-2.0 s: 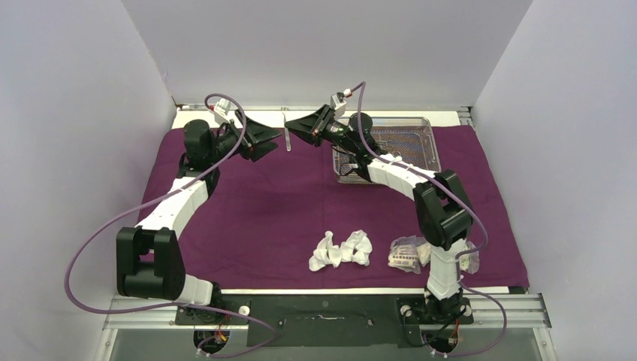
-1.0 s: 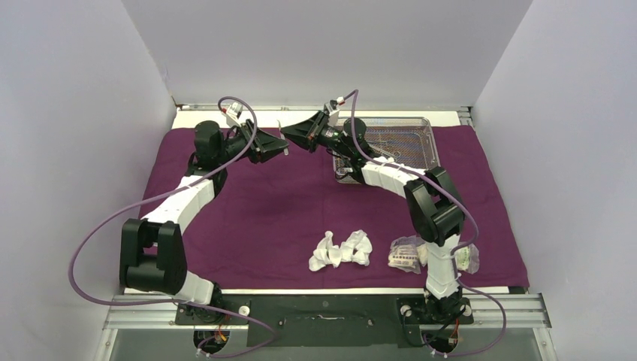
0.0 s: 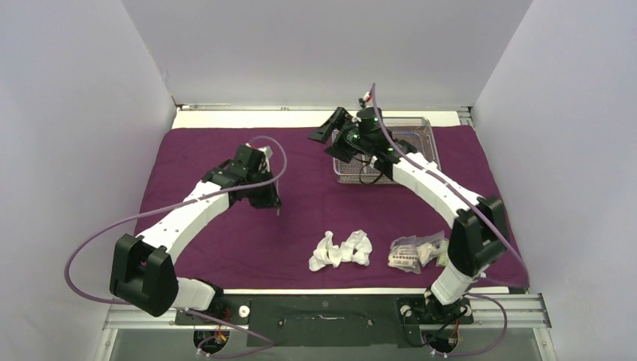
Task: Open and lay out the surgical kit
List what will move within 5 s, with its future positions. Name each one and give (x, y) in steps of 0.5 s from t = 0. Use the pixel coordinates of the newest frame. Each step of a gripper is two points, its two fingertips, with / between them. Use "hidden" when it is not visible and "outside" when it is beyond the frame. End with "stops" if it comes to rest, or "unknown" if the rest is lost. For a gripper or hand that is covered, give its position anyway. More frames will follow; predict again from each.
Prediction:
metal tweezers: (278, 197) (274, 231) (275, 244) stops
metal tweezers: hidden (363, 157) (363, 157) (363, 157) (363, 157) (363, 157) (363, 157) (363, 157) (364, 149) (340, 140) (316, 140)
robot's left gripper: (281, 209)/(281, 209) (275, 251)/(275, 251) (277, 255)/(277, 255) (274, 255)/(283, 254) (270, 227)/(288, 224) (255, 209)/(274, 203) (248, 199)/(265, 190) (247, 198)/(263, 188) (246, 191)/(263, 182) (262, 168)/(283, 160) (283, 158)/(305, 155)
robot's right gripper: (312, 141)/(325, 152) (357, 174)/(375, 184) (366, 177)/(384, 187) (367, 178)/(384, 188) (370, 176)/(389, 183) (366, 165)/(381, 165) (359, 152)/(366, 152) (362, 153)/(362, 153) (364, 142)/(365, 142) (353, 118)/(354, 118) (321, 131)/(322, 131)

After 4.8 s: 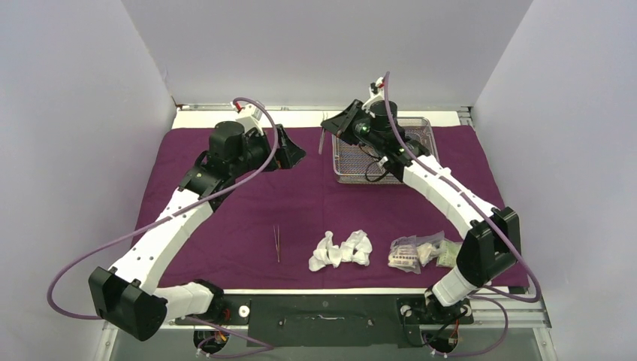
metal tweezers: (322, 135) (304, 151) (298, 169) (283, 193) (268, 217) (256, 239) (260, 243) stops
robot's left gripper: (281, 159)/(304, 157) (294, 164)/(308, 161) (295, 176)/(300, 175) (296, 183)/(296, 183) (275, 213)/(275, 213) (257, 248)/(257, 248) (264, 250)/(264, 250) (264, 250)/(264, 250) (264, 249)/(265, 249) (258, 249)/(263, 249) (252, 227)/(265, 225)
robot's right gripper: (326, 128)/(327, 128) (307, 147)/(308, 147) (298, 165)/(299, 166) (294, 171)/(294, 172) (306, 163)/(319, 171) (331, 166)/(343, 175) (333, 167)/(345, 175) (338, 169)/(349, 177) (338, 169)/(350, 177) (339, 168)/(350, 177) (346, 168)/(358, 176)

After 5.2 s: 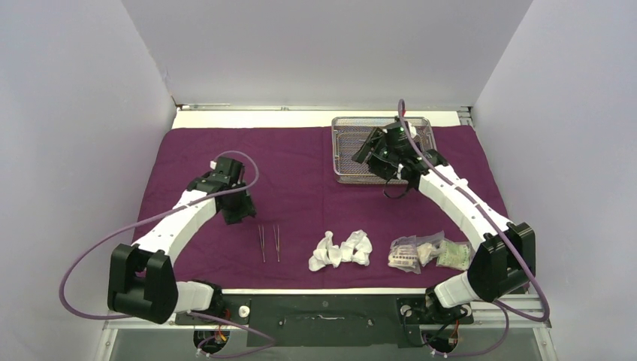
robot's left gripper: (244, 223)/(253, 219) (235, 227)/(241, 223) (226, 238)/(231, 233) (211, 235)/(221, 227) (206, 218)/(217, 209) (207, 219)/(219, 210) stops
robot's right gripper: (356, 162)/(370, 170) (378, 152)/(392, 160) (392, 156)/(405, 164) (390, 157)/(402, 161) (365, 162)/(376, 160) (354, 163)/(373, 156) (351, 183)/(361, 170) (353, 188)/(356, 176) (352, 191)/(353, 184) (353, 189)/(353, 180) (353, 186)/(356, 170)

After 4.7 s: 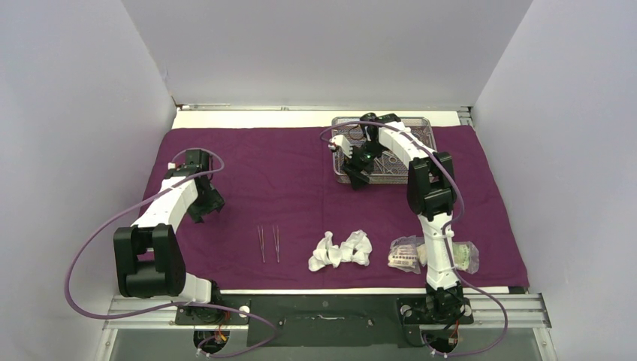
flat-handled metal tweezers: hidden hidden (362, 168) (362, 168) (362, 168) (362, 168) (366, 143) (327, 131) (296, 131) (280, 133) (277, 135)
robot's left gripper: (205, 222)/(217, 215) (205, 222)/(217, 215) (205, 222)/(217, 215) (205, 219)/(216, 211) (205, 219)/(216, 211) (203, 214)/(213, 206) (206, 203)/(217, 195) (247, 169)/(262, 161) (277, 149)/(285, 144) (288, 147)/(289, 144) (290, 156)/(290, 156)
robot's right gripper: (353, 189)/(354, 176) (352, 184)/(356, 168) (354, 155)/(363, 139) (358, 159)/(366, 154) (357, 165)/(363, 161) (361, 163)/(362, 163) (367, 137)/(367, 137) (331, 120)/(331, 120) (291, 135)/(291, 135) (285, 131)/(285, 131) (281, 130)/(283, 132)

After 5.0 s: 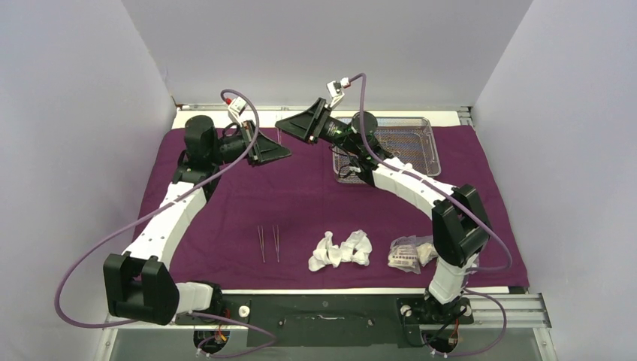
flat-handled metal tweezers: (278, 135) (274, 143) (272, 147) (273, 148) (284, 138) (285, 141) (280, 145) (266, 175) (252, 206) (247, 229) (247, 237)
robot's left gripper: (290, 156)/(290, 156) (278, 165)/(279, 165) (279, 169)/(279, 169) (280, 171)/(280, 171) (271, 166)/(285, 162) (281, 148)/(284, 144) (279, 141)/(280, 138) (279, 146)/(279, 146) (248, 196)/(248, 196) (252, 234)/(252, 234) (248, 239)/(248, 239)
robot's right gripper: (281, 131)/(283, 132) (284, 126)/(293, 129) (273, 137)/(284, 140) (272, 142)/(273, 142) (282, 131)/(282, 131) (284, 126)/(284, 126) (276, 132)/(276, 132) (274, 133)/(272, 135) (320, 136)/(327, 142) (346, 133)/(355, 141) (353, 136)/(362, 144)

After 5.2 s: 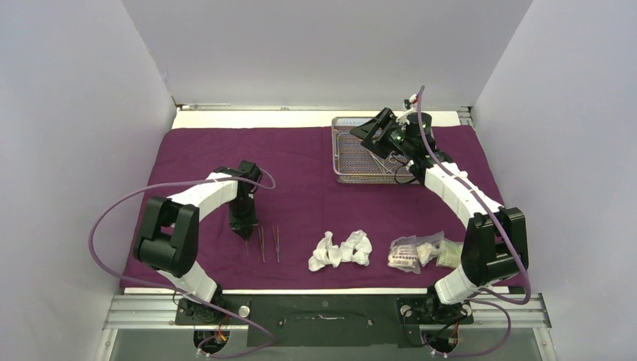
robot's left gripper: (247, 241)/(247, 241) (244, 242)/(246, 242) (243, 240)/(246, 240) (240, 228)/(243, 227) (243, 232)/(246, 230) (243, 235)/(247, 231) (244, 236)/(245, 235) (246, 229)/(246, 229) (247, 236)/(247, 236) (248, 237)/(249, 238) (249, 221)/(257, 221)
robot's right gripper: (354, 136)/(362, 144) (356, 135)/(363, 143) (355, 134)/(363, 142) (355, 134)/(363, 142) (354, 136)/(362, 144) (354, 136)/(362, 145) (354, 136)/(362, 144) (355, 137)/(363, 145) (358, 141)/(366, 149) (359, 141)/(367, 149) (364, 140)/(376, 150)

